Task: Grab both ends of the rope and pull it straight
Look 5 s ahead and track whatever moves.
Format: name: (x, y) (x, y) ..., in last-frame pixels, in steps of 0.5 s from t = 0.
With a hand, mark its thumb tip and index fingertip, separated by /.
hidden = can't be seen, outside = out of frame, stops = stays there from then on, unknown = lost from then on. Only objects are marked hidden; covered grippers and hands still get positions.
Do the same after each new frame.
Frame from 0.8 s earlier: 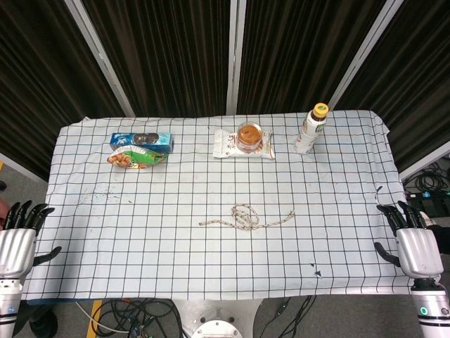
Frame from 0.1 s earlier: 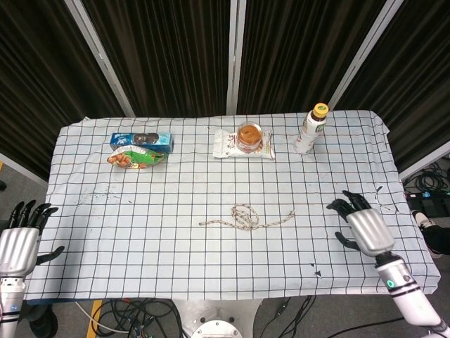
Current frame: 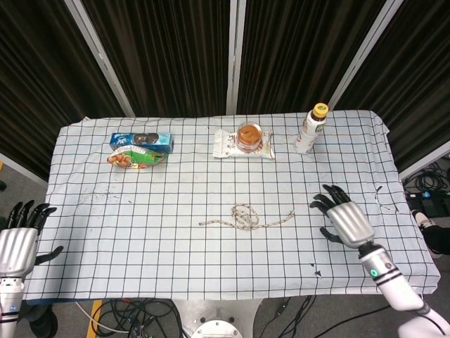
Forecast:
left robot hand: (63, 248)/(56, 209) (61, 249)/(55, 210) (63, 248)/(58, 210) (63, 248)/(58, 210) (64, 248)/(59, 210) (93, 239)/(94, 203) (154, 231)/(160, 205) (197, 226)/(202, 212) (208, 224)/(211, 215) (211, 224)/(213, 218) (212, 223)/(212, 219)
right robot hand: (321, 229)/(310, 206) (284, 225)/(276, 214) (282, 225)/(277, 217) (279, 224)/(277, 219) (280, 223)/(277, 220) (278, 221)/(276, 218) (275, 216)/(273, 214) stops

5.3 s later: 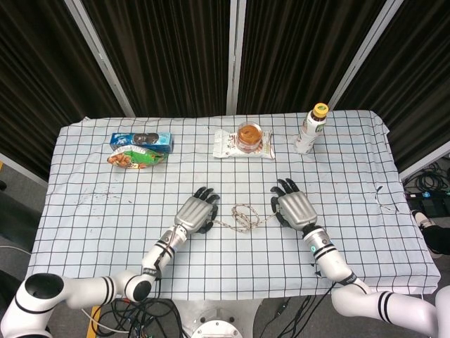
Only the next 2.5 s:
beige braided rope: (243, 220) (244, 220) (246, 215) (241, 211) stops
left robot hand: (212, 223)/(212, 220) (212, 222)/(212, 219) (181, 211)/(181, 208) (141, 208)/(141, 205) (137, 211)/(137, 208) (139, 216)/(140, 201)
right robot hand: (277, 214)/(275, 212) (278, 213)/(276, 211) (302, 206)/(300, 203) (339, 204)/(337, 201) (344, 210)/(342, 207) (339, 217)/(336, 199)

